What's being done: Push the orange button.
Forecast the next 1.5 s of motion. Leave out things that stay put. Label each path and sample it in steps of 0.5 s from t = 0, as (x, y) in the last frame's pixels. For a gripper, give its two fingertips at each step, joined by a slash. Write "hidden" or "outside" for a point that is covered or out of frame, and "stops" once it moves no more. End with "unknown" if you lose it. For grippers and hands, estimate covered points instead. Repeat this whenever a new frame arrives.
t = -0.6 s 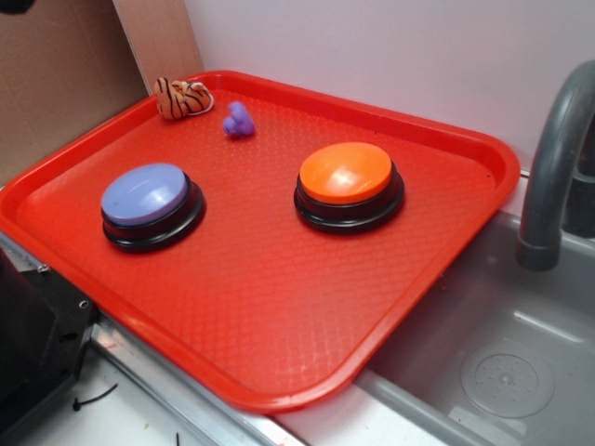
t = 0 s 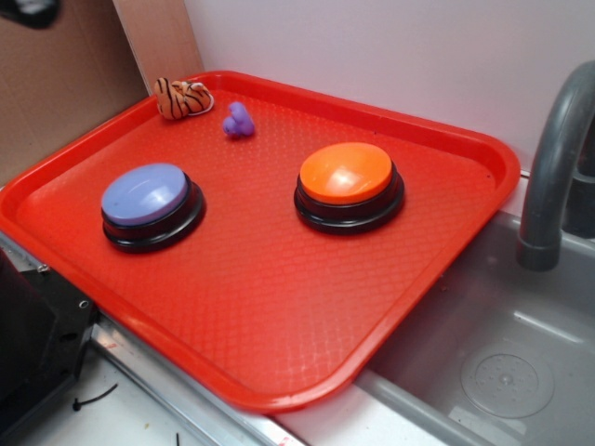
robot's right gripper: (20, 15)/(66, 41) (260, 98)/(297, 138) (310, 142)/(350, 180) (303, 139)/(343, 177)

